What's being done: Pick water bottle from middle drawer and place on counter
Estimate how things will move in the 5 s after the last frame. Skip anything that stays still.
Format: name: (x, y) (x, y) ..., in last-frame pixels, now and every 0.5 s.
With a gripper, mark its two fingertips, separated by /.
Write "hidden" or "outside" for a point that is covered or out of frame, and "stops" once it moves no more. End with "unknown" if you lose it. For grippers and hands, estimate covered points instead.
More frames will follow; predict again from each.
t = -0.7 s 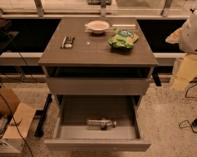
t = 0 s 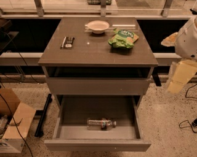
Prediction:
robot gripper with yellow fingers: (168, 95)/(161, 43) (152, 101)/(149, 51) (135, 106)/(137, 59) (134, 110)/(138, 65) (120, 115)/(130, 75) (108, 117)/(122, 82) (107, 115)/(124, 81) (99, 119)/(116, 89) (91, 124)/(108, 96) (89, 128)/(105, 103) (91, 131)/(106, 109)

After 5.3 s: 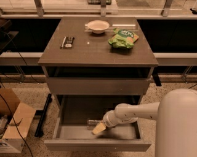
clear plastic water bottle: (101, 124) (99, 127) (97, 124) (96, 118) (95, 104) (100, 80) (104, 63) (107, 48) (104, 48) (94, 48) (91, 46)
robot gripper with yellow fingers: (93, 133)/(107, 113) (93, 133)/(101, 121) (93, 129)/(100, 119) (93, 122)/(99, 114) (94, 109)/(99, 99) (100, 86)/(104, 75) (104, 70)/(108, 57) (107, 56)/(112, 43) (103, 55)/(108, 41) (94, 54)/(98, 42) (91, 52)/(94, 40)

